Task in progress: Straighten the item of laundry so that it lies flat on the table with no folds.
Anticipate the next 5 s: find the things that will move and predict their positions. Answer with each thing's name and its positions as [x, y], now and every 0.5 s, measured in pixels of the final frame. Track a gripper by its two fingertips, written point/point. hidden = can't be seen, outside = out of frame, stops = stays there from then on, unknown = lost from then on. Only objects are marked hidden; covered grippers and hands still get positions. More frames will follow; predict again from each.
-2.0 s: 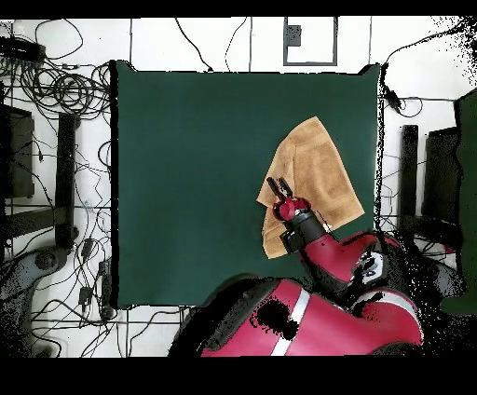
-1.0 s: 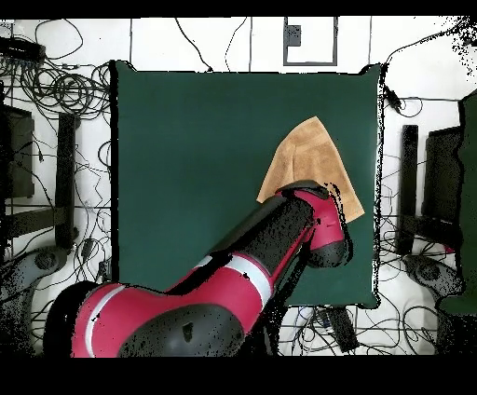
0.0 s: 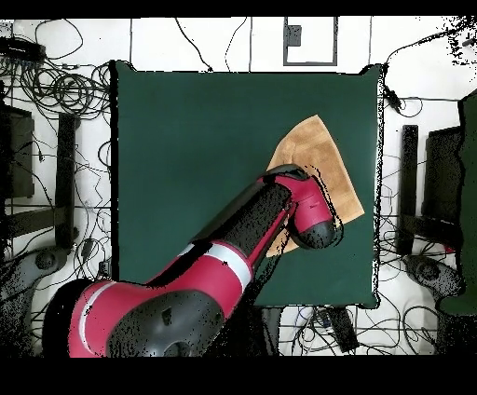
tan towel: [309, 185] [309, 185] [308, 185] [308, 185] [307, 185] [303, 185] [294, 184] [278, 182] [273, 181] [269, 180] [268, 180]
black two-finger gripper: [274, 185]/[286, 180] [275, 184]/[286, 180] [275, 183]/[281, 180] [273, 183]/[278, 180] [272, 183]/[277, 180] [268, 182]/[273, 179] [259, 182]/[263, 179] [246, 181]/[250, 178] [241, 182]/[245, 179] [237, 182]/[240, 179] [231, 179]/[235, 177]

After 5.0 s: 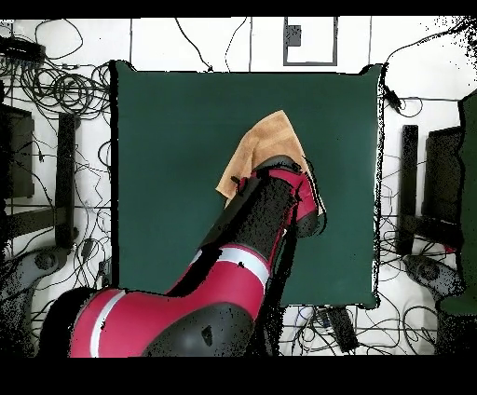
tan towel: [268, 180] [267, 179] [266, 179] [266, 179] [266, 179] [266, 179] [264, 178] [264, 178] [264, 178] [266, 175] [275, 169]
black two-finger gripper: [231, 179]/[235, 177] [221, 178]/[224, 176] [213, 183]/[216, 181] [212, 184]/[215, 182] [209, 186]/[212, 183] [208, 185]/[211, 183] [205, 185]/[208, 183] [204, 186]/[207, 184] [204, 186]/[208, 184] [207, 179]/[213, 177] [219, 157]/[232, 159]

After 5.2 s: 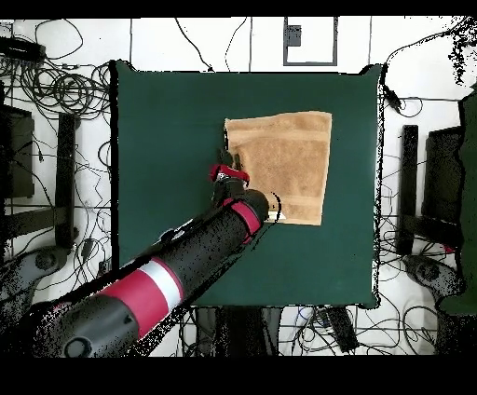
tan towel: [278, 167] [292, 171] [298, 175] stops
black two-finger gripper: [222, 150]/[237, 154] [243, 153]/[259, 156] [248, 162]/[264, 161] [247, 167]/[263, 164] [247, 169]/[262, 165] [243, 171]/[258, 167] [238, 174]/[253, 169] [240, 176]/[255, 171] [243, 179]/[258, 174] [244, 181]/[259, 176] [246, 183]/[260, 178]

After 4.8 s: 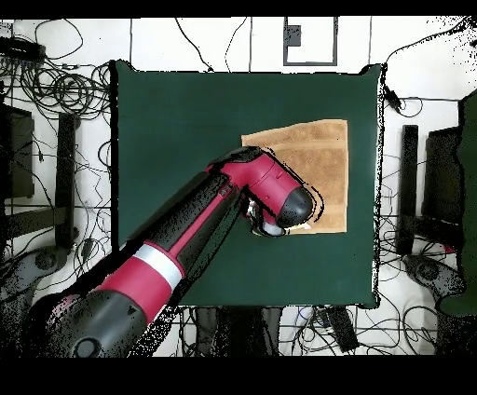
black two-finger gripper: [245, 182]/[260, 177] [246, 183]/[261, 179] [248, 186]/[263, 182] [251, 189]/[266, 185] [255, 192]/[270, 188] [263, 194]/[279, 190] [267, 192]/[282, 189] [267, 192]/[282, 188] [268, 191]/[283, 188] [271, 190]/[287, 186] [276, 187]/[292, 183]

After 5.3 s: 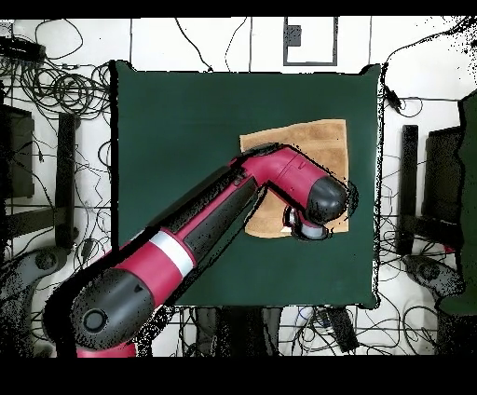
tan towel: [298, 180] [298, 180] [298, 180] [298, 180] [298, 180] [299, 179] [300, 178] [303, 176] [311, 172] [318, 168] [319, 168]
black two-finger gripper: [279, 186]/[295, 182] [279, 181]/[295, 177] [282, 175]/[297, 170] [282, 169]/[296, 165] [281, 164]/[296, 160] [282, 161]/[297, 158] [283, 159]/[299, 156] [291, 156]/[306, 155] [300, 154]/[316, 152] [310, 153]/[326, 151] [311, 153]/[327, 151]

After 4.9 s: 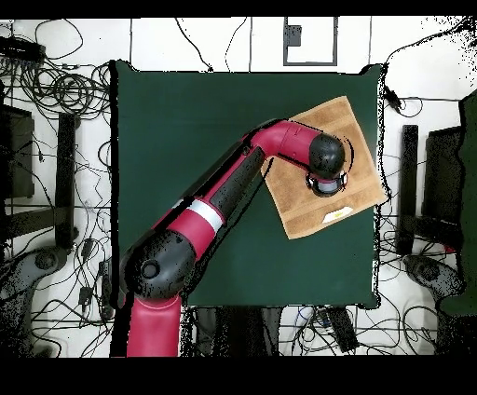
tan towel: [319, 168] [320, 167] [319, 165] [318, 162] [317, 160] [315, 158] [311, 154] [309, 153] [308, 152] [306, 152] [304, 151]
black two-finger gripper: [311, 153]/[326, 151] [312, 153]/[327, 151] [312, 152]/[328, 149] [312, 151]/[327, 146] [312, 149]/[327, 145] [310, 148]/[325, 143] [306, 145]/[321, 141] [305, 144]/[320, 140] [303, 144]/[318, 139] [300, 143]/[315, 138] [298, 142]/[313, 138]

